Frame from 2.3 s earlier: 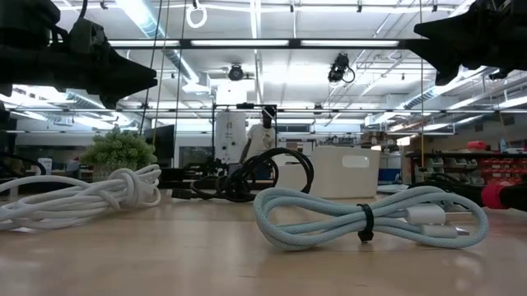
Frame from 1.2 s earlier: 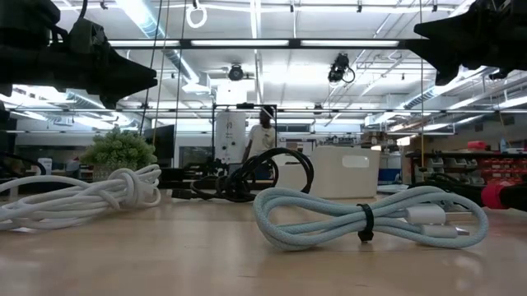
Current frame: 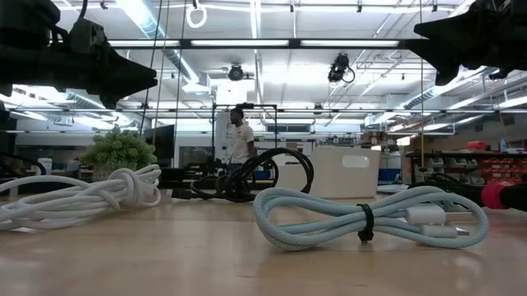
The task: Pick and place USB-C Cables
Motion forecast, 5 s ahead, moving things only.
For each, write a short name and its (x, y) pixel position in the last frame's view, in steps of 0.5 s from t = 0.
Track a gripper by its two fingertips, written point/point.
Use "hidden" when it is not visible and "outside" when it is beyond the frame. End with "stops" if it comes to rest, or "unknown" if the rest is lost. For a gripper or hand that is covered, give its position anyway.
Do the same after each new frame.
black coiled cable: (245, 177) (245, 177) (245, 177) (245, 177) (245, 177) (245, 177) (245, 177) (245, 176) (249, 169) (282, 141) (315, 112)
robot's left gripper: (158, 82)/(157, 74) (158, 82)/(157, 74) (158, 81)/(157, 74) (158, 62)/(156, 50) (175, 68)/(172, 57) (189, 115)/(187, 106) (217, 148)/(211, 143) (246, 177)/(237, 178) (249, 186)/(246, 187) (288, 124)/(287, 126) (317, 95)/(316, 97)

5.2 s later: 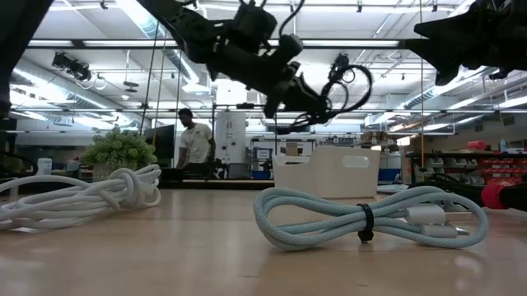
black coiled cable: (328, 100) (327, 135) (324, 149) hidden hidden hidden hidden hidden hidden hidden hidden
white bundled cable: (79, 198) (79, 198) (79, 198) (79, 198) (79, 198) (79, 198) (79, 198) (79, 198) (79, 198) (81, 198) (93, 197)
robot's left gripper: (329, 103)/(329, 106) (326, 140)/(325, 143) (325, 144)/(322, 148) (320, 143)/(316, 154) (307, 119)/(304, 123) (211, 136)/(204, 136) (194, 132)/(187, 131) (169, 116)/(173, 115) (156, 127)/(183, 122) (125, 167)/(154, 169) (106, 194)/(131, 201)

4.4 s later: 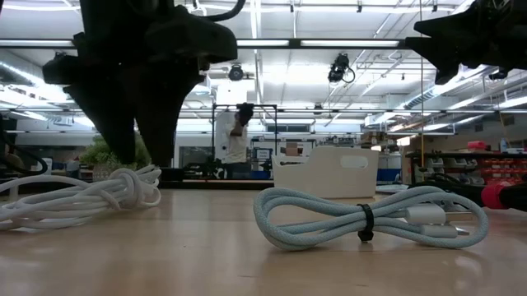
white bundled cable: (79, 198) (91, 197) (102, 197) (208, 142) (295, 118) (313, 143) (320, 163) (326, 169) stops
white plastic basket: (326, 173) (326, 173) (326, 173) (326, 173) (326, 173) (326, 173) (329, 173) (336, 173) stops
robot's left gripper: (132, 166)/(162, 167) (106, 188)/(132, 194) (117, 197)/(127, 201) (235, 141)/(236, 142) (308, 108)/(308, 110) (319, 125)/(318, 127) (327, 174)/(323, 177) (345, 159)/(335, 174) (347, 152)/(337, 165) (331, 139)/(324, 150) (317, 110)/(317, 115)

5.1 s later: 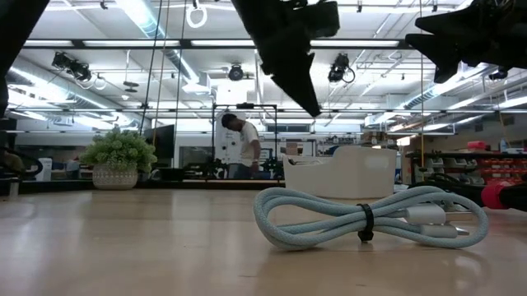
light blue braided cable: (371, 219) (371, 219) (389, 224) (401, 228) (401, 228) (388, 224) (326, 210) (294, 202) stops
robot's left gripper: (317, 113)/(319, 114) (321, 141)/(326, 135) (332, 192)/(321, 195) (396, 154)/(399, 140) (438, 165)/(443, 166) (454, 201)/(462, 210) (361, 205)/(354, 220) (309, 153)/(301, 162) (314, 150)/(303, 147) (302, 179)/(291, 188) (288, 199)/(277, 208)

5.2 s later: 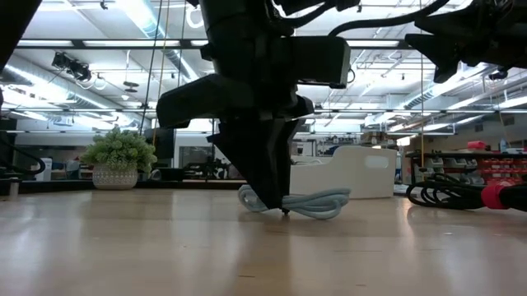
light blue braided cable: (294, 202) (294, 176) (309, 123) (324, 129) (336, 160) hidden hidden hidden hidden hidden hidden
robot's left gripper: (285, 201)/(278, 206) (283, 169)/(283, 169) (307, 122)/(306, 122) (322, 128)/(323, 128) (334, 157)/(335, 159) (357, 130)/(360, 134) (408, 107)/(411, 110) (300, 13)/(298, 15) (234, 40)/(233, 40) (189, 4)/(188, 3) outside

